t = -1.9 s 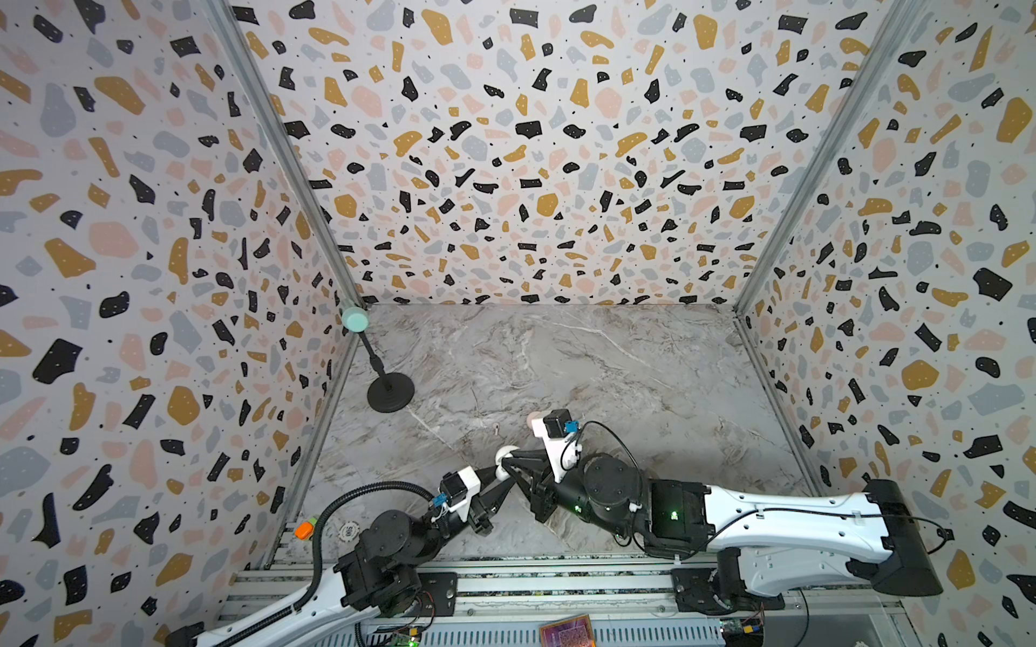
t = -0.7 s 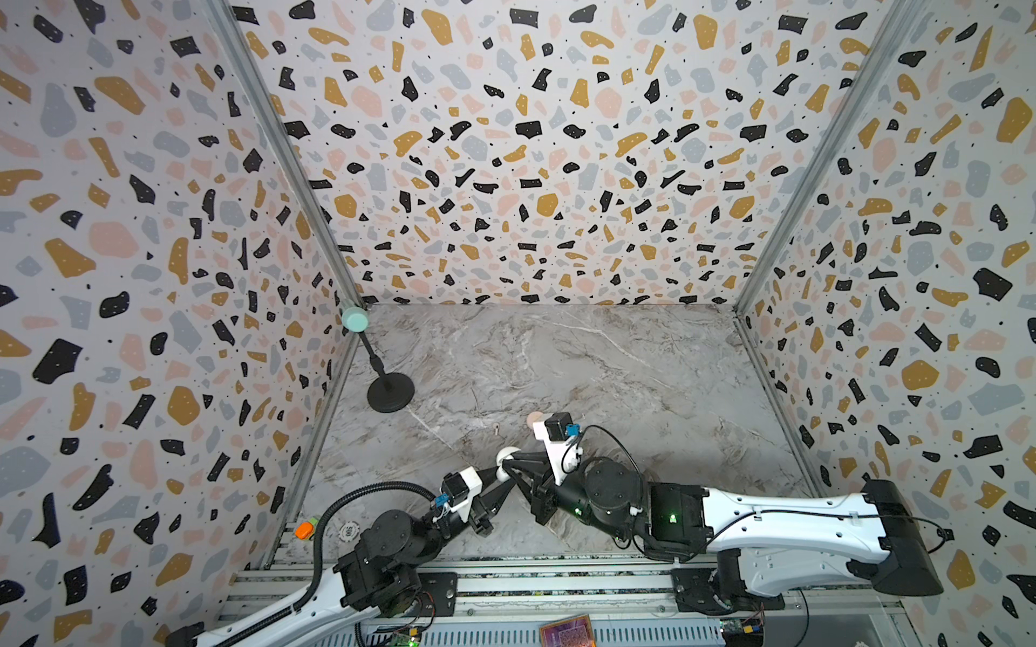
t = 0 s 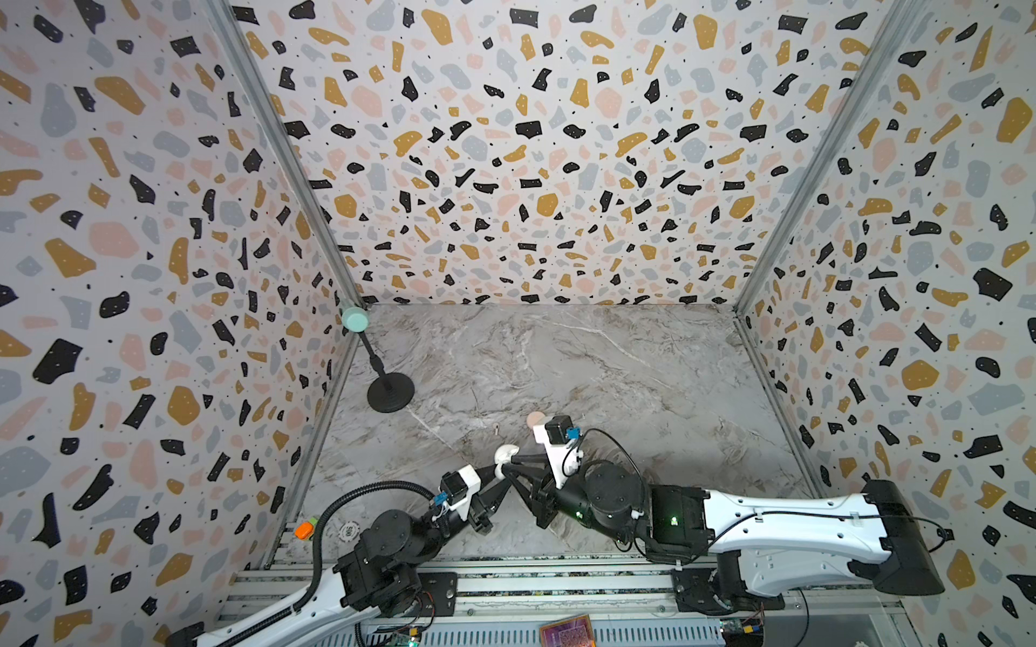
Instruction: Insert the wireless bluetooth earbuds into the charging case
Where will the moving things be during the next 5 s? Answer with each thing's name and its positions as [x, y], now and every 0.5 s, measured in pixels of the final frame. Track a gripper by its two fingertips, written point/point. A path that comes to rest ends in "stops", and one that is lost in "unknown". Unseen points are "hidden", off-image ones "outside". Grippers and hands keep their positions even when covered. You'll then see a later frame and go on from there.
white charging case: [507, 456] [507, 456] [510, 461] [520, 461] [527, 461] [529, 463] [535, 467] [540, 471] [542, 476] [549, 459] [550, 450]
robot's left gripper: [512, 461]/[518, 470] [511, 460]/[517, 469] [516, 464]/[522, 473] [530, 458]/[535, 468] [534, 462]/[538, 472] [537, 466]/[541, 476] [543, 471]/[547, 481] [546, 474]/[550, 484] [547, 476]/[550, 486] [552, 465]/[556, 473] [556, 455]/[561, 456]
robot's right gripper: [505, 461]/[513, 455] [506, 465]/[523, 451] [523, 450]/[556, 424] [593, 418]/[611, 401] [574, 454]/[585, 438] [562, 463]/[567, 449] [558, 466]/[559, 448] [549, 489]/[546, 464] [573, 504]/[559, 468] [613, 430]/[626, 411] [627, 420]/[667, 420]

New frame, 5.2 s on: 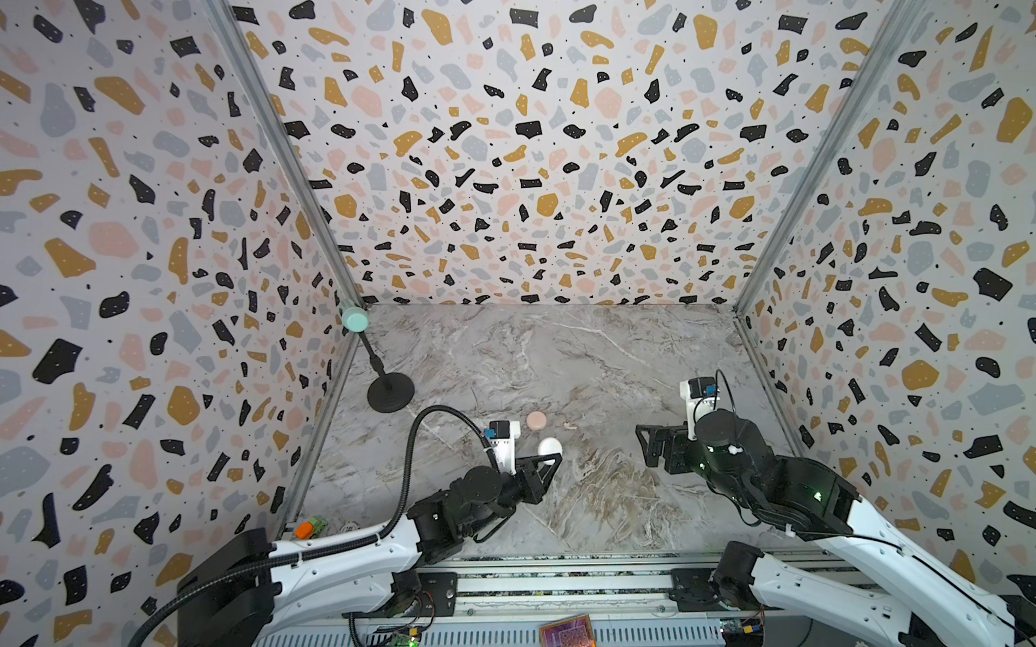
robot's left gripper: [554, 456]/[560, 456] [550, 462]/[555, 460] [544, 470]/[550, 468] [543, 469]/[549, 467] [545, 471]/[551, 469] [546, 472]/[552, 470] [544, 473]/[551, 470] [543, 473]/[552, 470] [541, 475]/[550, 472] stops
robot's right gripper: [638, 427]/[681, 427] [651, 436]/[696, 436] stops

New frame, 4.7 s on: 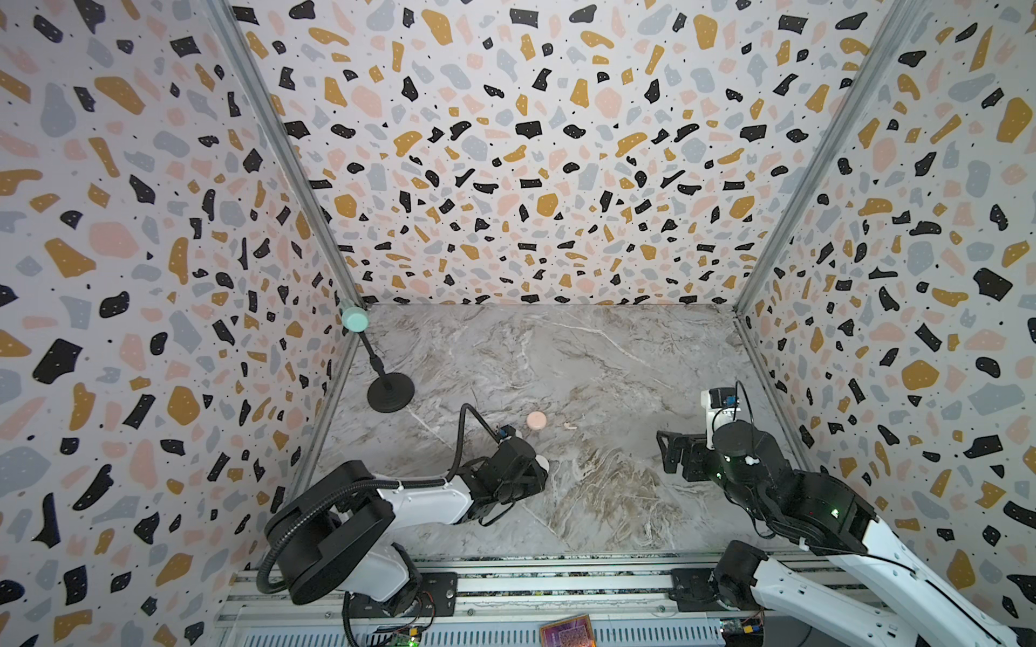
robot's left gripper: [537, 479]/[547, 475] [534, 482]/[544, 478] [518, 434]/[550, 427] [446, 374]/[491, 364] [418, 414]/[464, 405] [427, 416]/[472, 408] [434, 419]/[478, 414] [447, 420]/[489, 414] [488, 423]/[528, 416] [511, 422]/[549, 415] [520, 427]/[552, 422]
robot's right gripper: [658, 434]/[703, 435] [658, 434]/[703, 435] [658, 434]/[702, 435] [651, 437]/[695, 436] [644, 439]/[688, 437] [653, 435]/[697, 435] [635, 432]/[680, 430] [620, 423]/[663, 419] [632, 427]/[678, 422] [639, 430]/[685, 426] [645, 430]/[690, 427]

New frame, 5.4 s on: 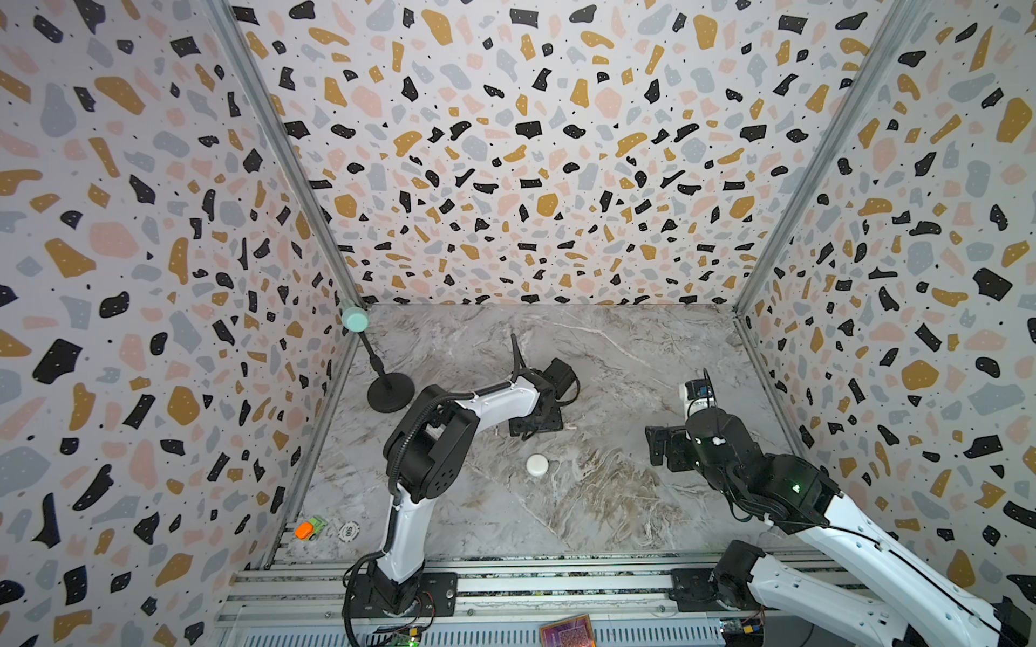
robot's left gripper: [523, 429]/[551, 425] [527, 426]/[550, 423] [530, 424]/[548, 422] [531, 423]/[550, 423] [533, 422]/[553, 426] [531, 429]/[549, 442] [534, 448]/[548, 468] [540, 451]/[553, 472] stops
robot's right gripper: [647, 429]/[693, 427] [647, 430]/[693, 428] [648, 429]/[693, 427] [647, 429]/[693, 428] [637, 435]/[680, 431] [613, 438]/[650, 434] [586, 440]/[609, 434] [558, 455]/[572, 448] [545, 467]/[555, 462] [540, 472]/[547, 468] [542, 472]/[547, 470]

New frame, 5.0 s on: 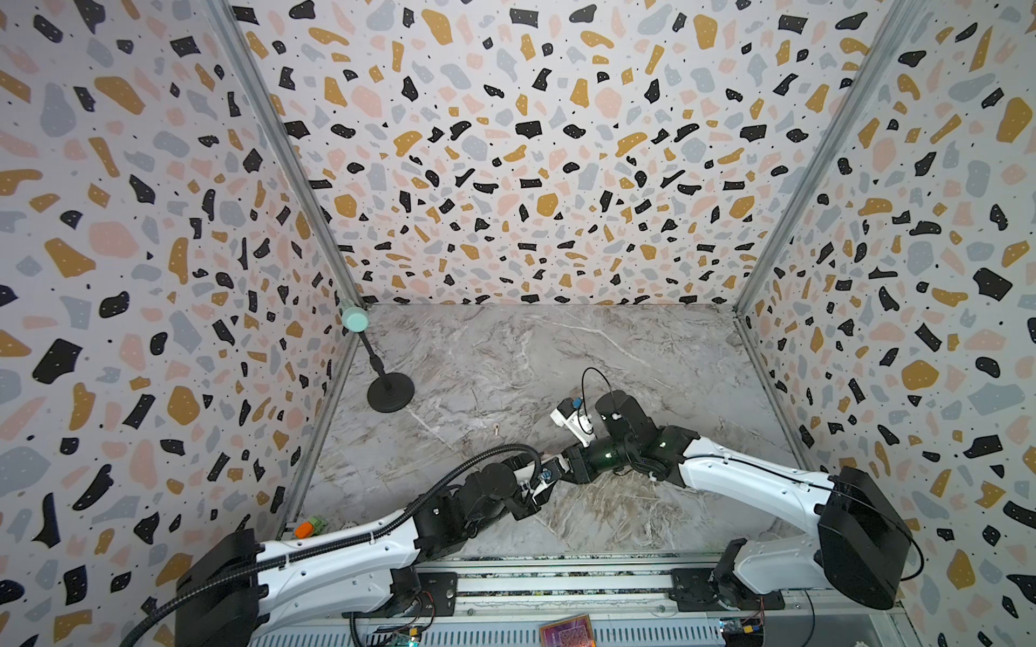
pink charging case: [552, 471] [557, 463] [580, 425] [591, 415] [596, 423] [593, 456] [573, 472] [567, 480] [569, 484] stops
robot's left gripper: [544, 455]/[556, 476] [541, 444]/[565, 488] [531, 416]/[566, 457] [522, 414]/[557, 445] [541, 431]/[567, 469] [561, 454]/[574, 489] [570, 476]/[578, 508] [571, 487]/[575, 507] stops
robot's right gripper: [542, 472]/[547, 470] [546, 470]/[550, 467] [577, 433]/[582, 429] [593, 421]/[597, 415] [600, 433]/[603, 425] [596, 468]/[597, 459] [571, 484]/[570, 475] [567, 494]/[566, 484] [573, 491]/[572, 481] [573, 495]/[571, 484] [571, 500]/[570, 490]

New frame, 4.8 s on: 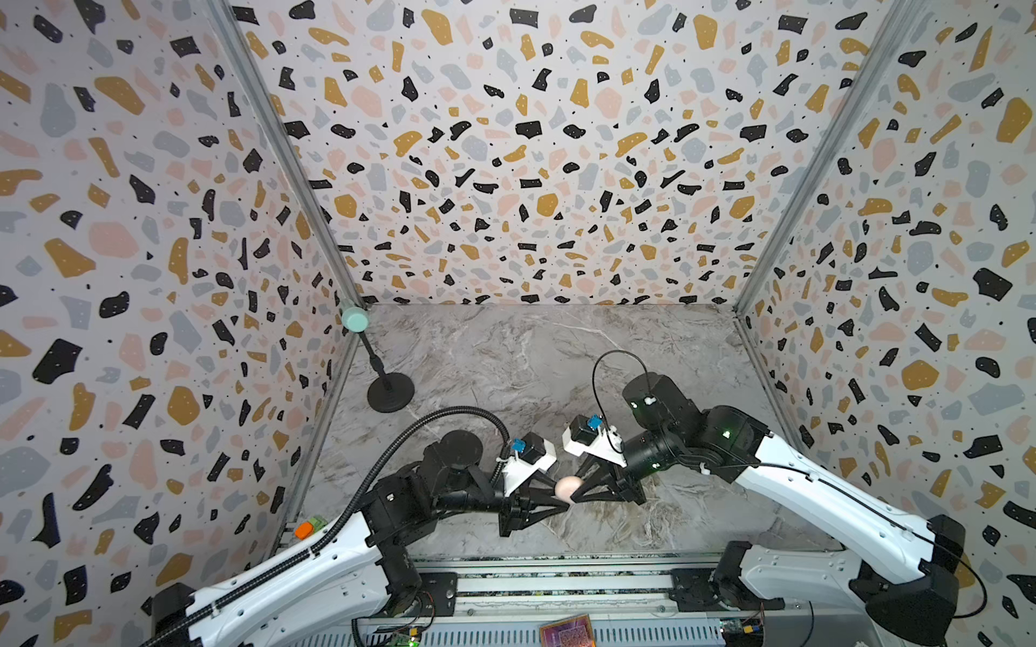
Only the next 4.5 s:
pink charging case: [568, 488] [567, 492] [567, 493] [564, 491] [560, 476] [551, 477] [546, 476] [554, 483] stops
robot's left gripper: [566, 491]/[569, 506] [567, 494]/[569, 507] [567, 496]/[569, 508] [567, 498]/[569, 507] [555, 474]/[559, 484] [546, 478]/[550, 487] [543, 474]/[547, 483] [552, 481]/[556, 491] stops
robot's right gripper: [571, 497]/[570, 486] [571, 501]/[569, 491] [569, 502]/[568, 492] [570, 503]/[569, 492] [586, 487]/[594, 435] [596, 474]/[615, 430] [606, 451]/[636, 418] [604, 456]/[631, 421] [583, 481]/[607, 437] [573, 491]/[599, 445]

